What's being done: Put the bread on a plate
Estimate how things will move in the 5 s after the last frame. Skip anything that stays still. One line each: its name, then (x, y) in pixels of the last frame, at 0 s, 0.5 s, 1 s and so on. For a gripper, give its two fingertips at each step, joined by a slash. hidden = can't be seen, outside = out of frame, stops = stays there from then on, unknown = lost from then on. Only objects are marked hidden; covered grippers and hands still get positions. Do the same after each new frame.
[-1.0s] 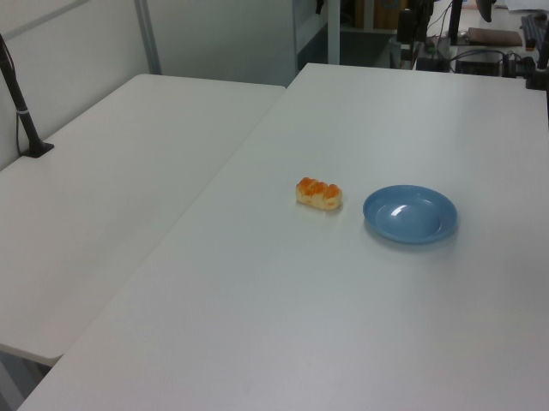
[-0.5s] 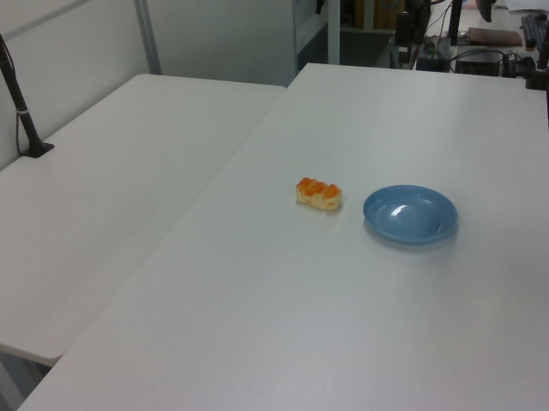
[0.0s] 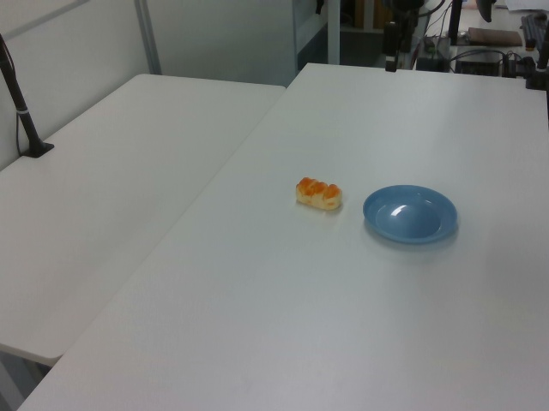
orange-topped bread roll: (319, 193) (319, 193) (319, 193) (319, 193) (318, 194) (324, 179) (377, 170) (410, 188) (408, 208) (405, 213) (405, 213)
gripper: (404, 53)/(391, 71) (377, 85)/(363, 103) (342, 141)/(329, 160) (327, 173)/(310, 192) (321, 188)/(310, 199) (319, 175)/(312, 185) (374, 163)/(370, 174) (411, 183)/(408, 194) (404, 205)/(399, 217) (398, 190)/(390, 211) (395, 116)/(383, 134)

